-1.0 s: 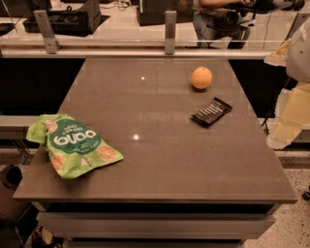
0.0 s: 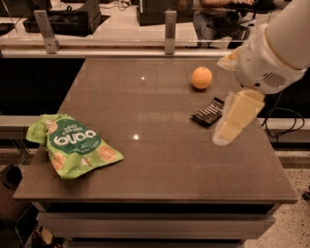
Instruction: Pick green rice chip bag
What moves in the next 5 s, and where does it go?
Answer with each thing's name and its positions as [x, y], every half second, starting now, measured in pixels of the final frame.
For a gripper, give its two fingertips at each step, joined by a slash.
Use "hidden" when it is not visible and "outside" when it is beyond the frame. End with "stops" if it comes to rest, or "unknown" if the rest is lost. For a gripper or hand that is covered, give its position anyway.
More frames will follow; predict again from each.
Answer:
green rice chip bag: [73, 146] [73, 146] [73, 146] [73, 146] [73, 146] [72, 145] [68, 144] [54, 141] [48, 138] [47, 138] [46, 139]
robot gripper: [218, 142]/[218, 63] [180, 148]/[185, 71] [141, 155]/[151, 82] [110, 164]/[124, 93] [93, 172]/[109, 101] [86, 175]/[102, 107] [72, 183]/[88, 118] [56, 173]/[69, 117] [50, 164]/[61, 121] [49, 162]/[58, 122] [49, 161]/[57, 123]

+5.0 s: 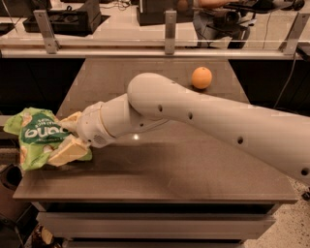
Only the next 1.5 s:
green rice chip bag: [46, 139] [45, 127] [46, 108] [49, 90]
robot gripper: [49, 161]/[57, 123] [52, 150]/[56, 111] [57, 132]/[59, 93] [63, 115]/[63, 76]

